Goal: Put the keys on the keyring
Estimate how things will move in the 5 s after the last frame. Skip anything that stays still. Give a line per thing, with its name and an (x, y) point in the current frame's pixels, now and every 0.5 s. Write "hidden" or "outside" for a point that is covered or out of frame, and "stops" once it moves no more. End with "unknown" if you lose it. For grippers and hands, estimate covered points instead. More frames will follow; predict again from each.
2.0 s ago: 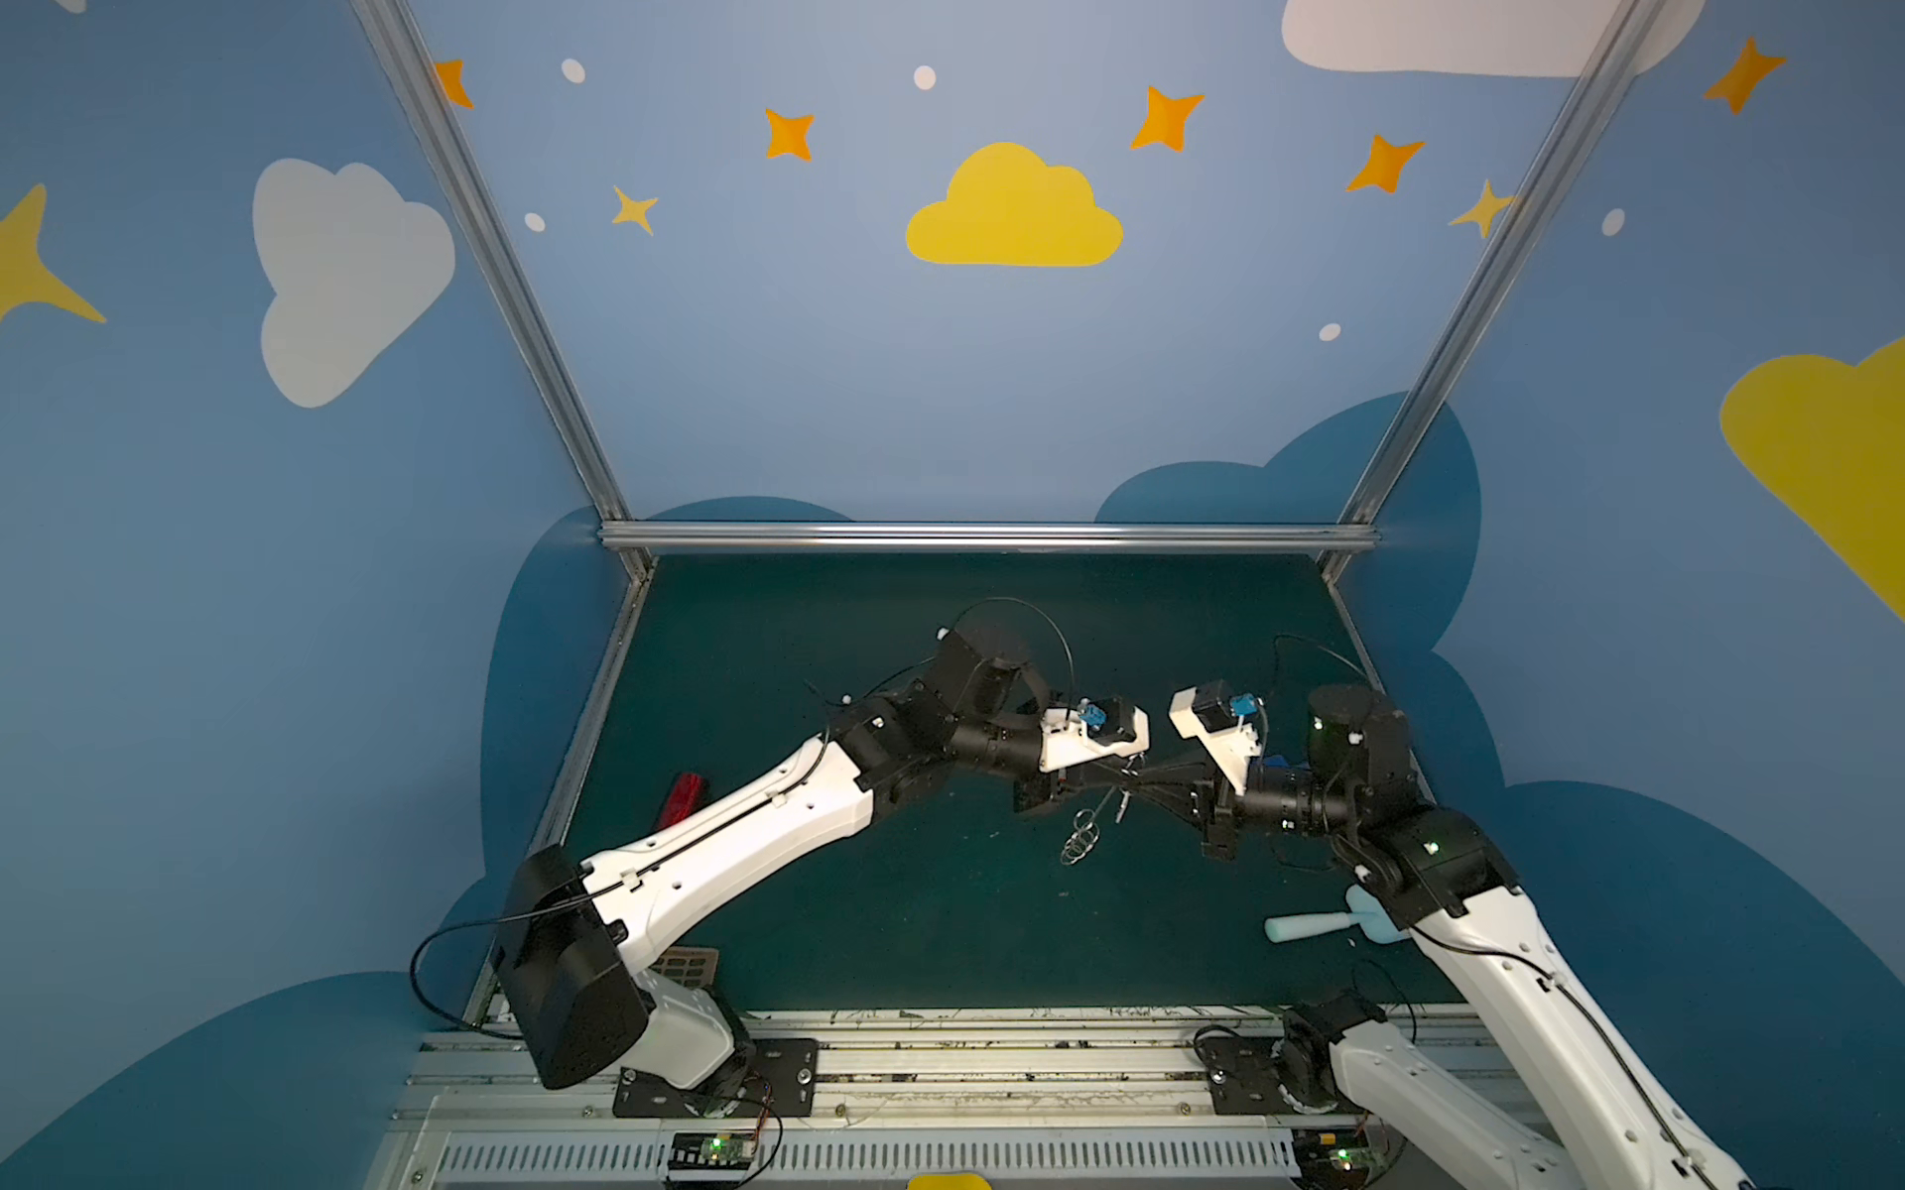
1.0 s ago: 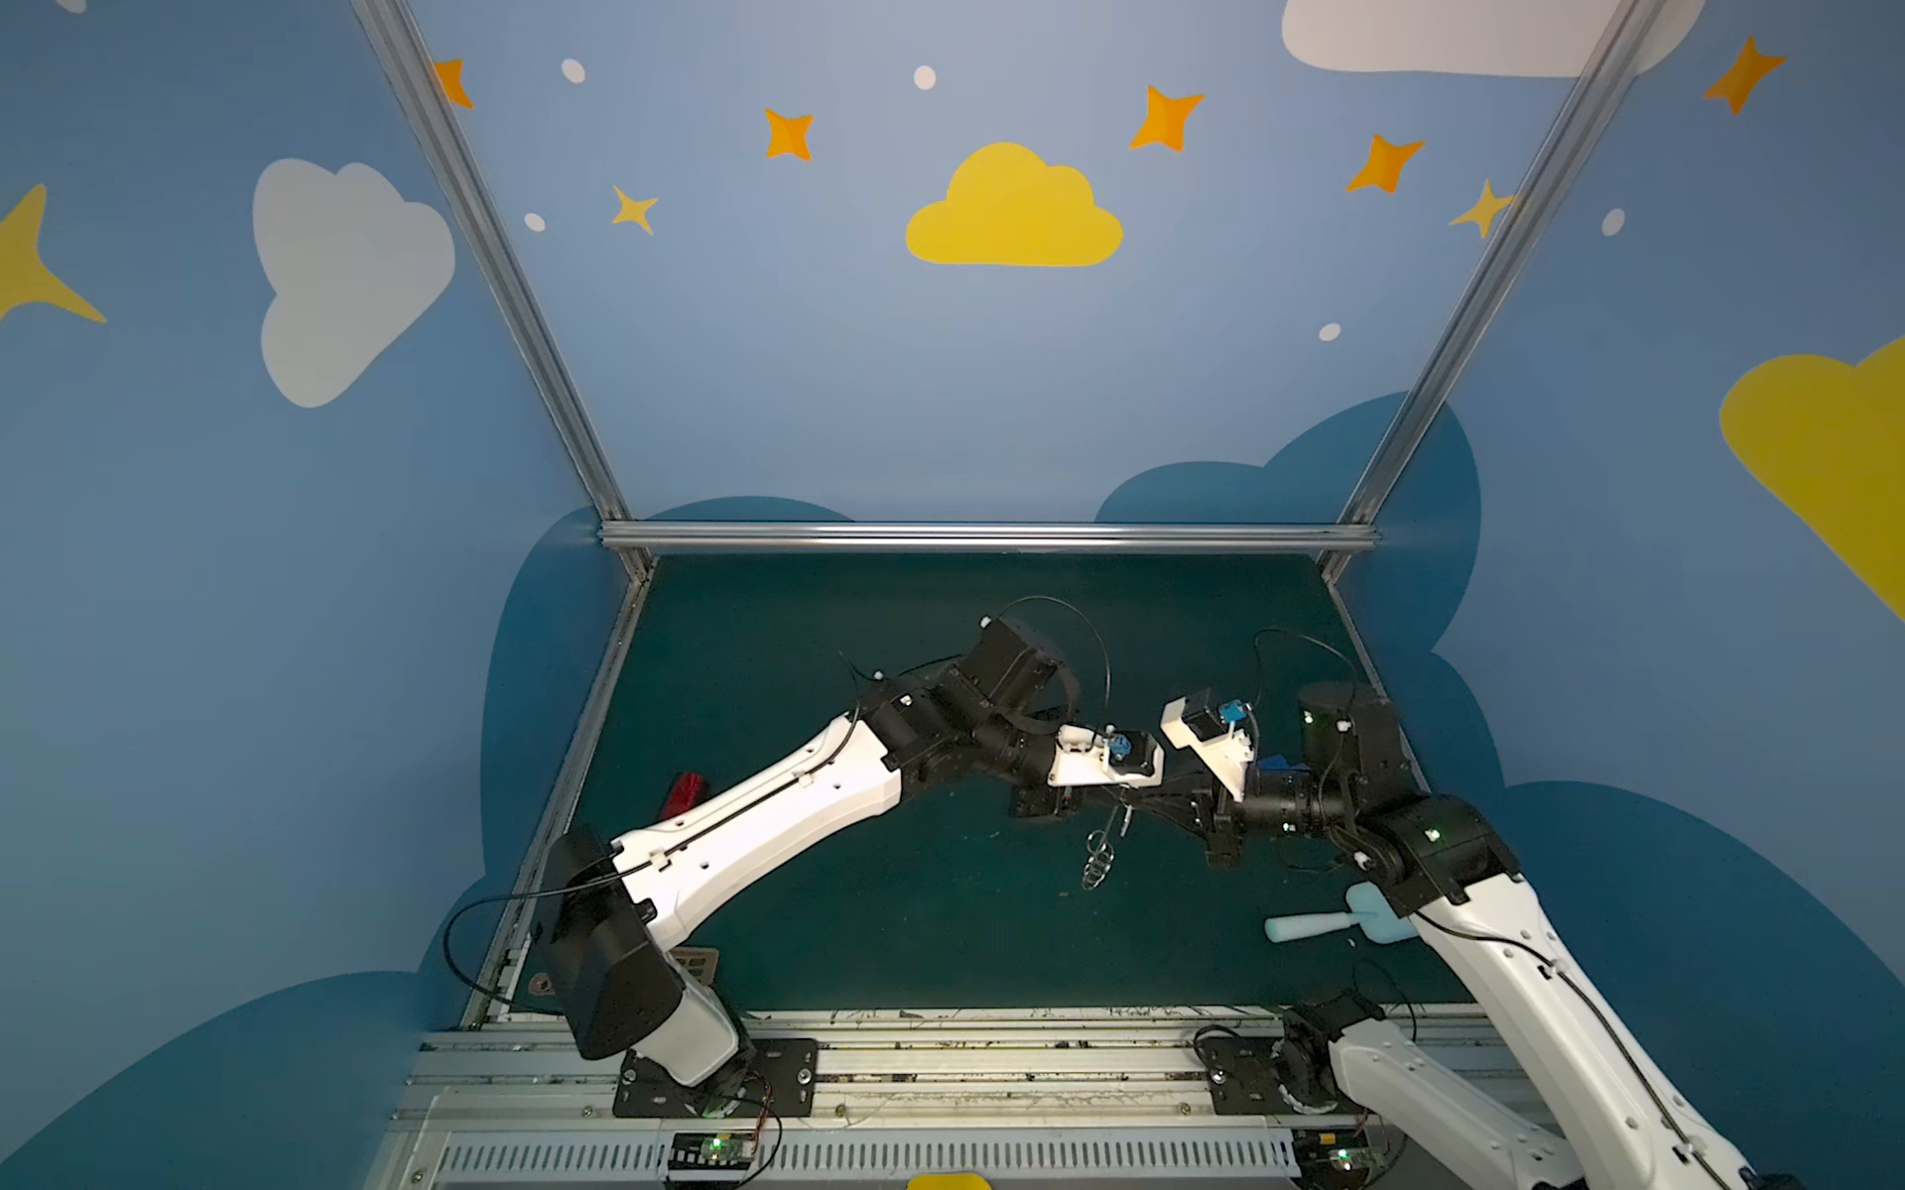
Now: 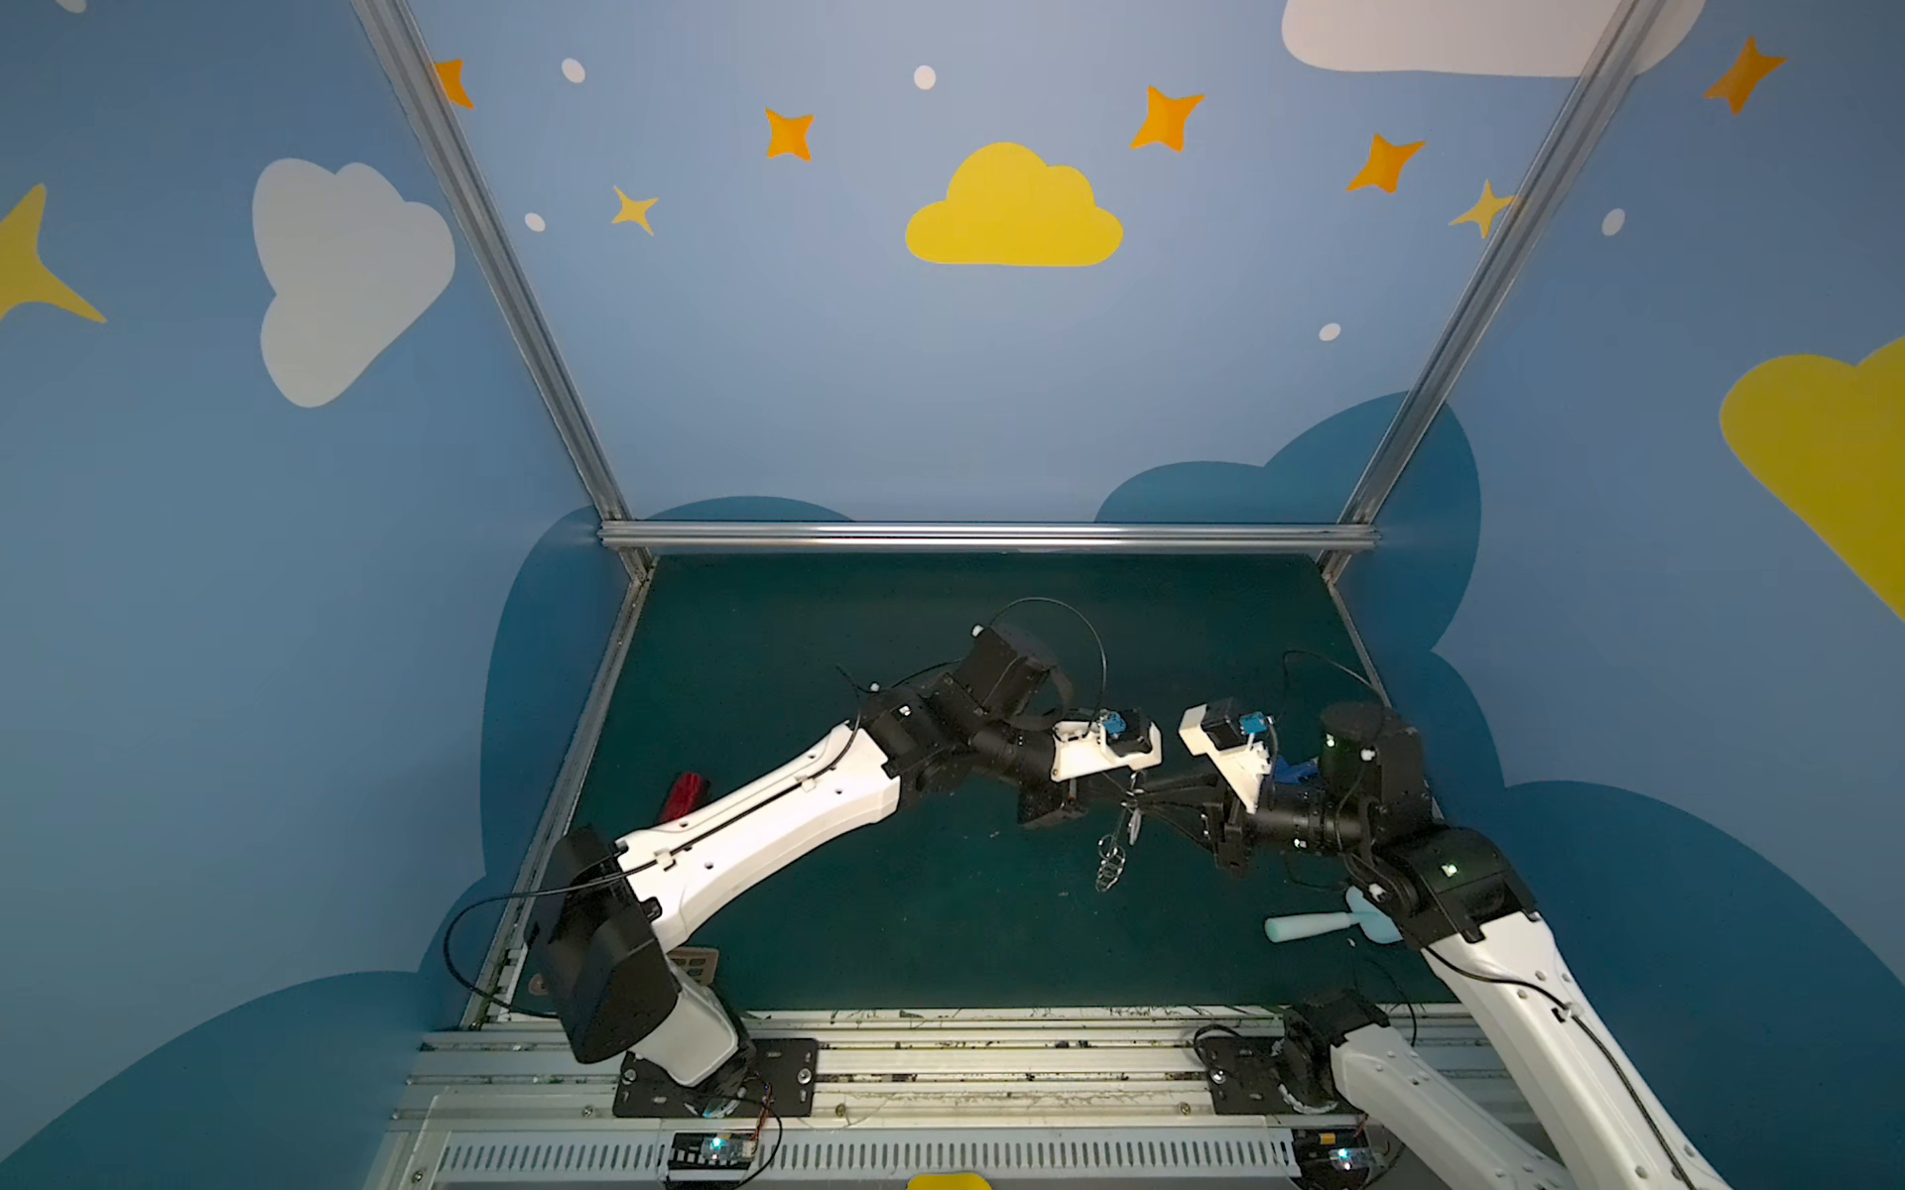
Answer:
key with pale lilac head: (1134, 821) (1134, 803) (1134, 800) (1133, 799) (1134, 797) (1137, 794) stops

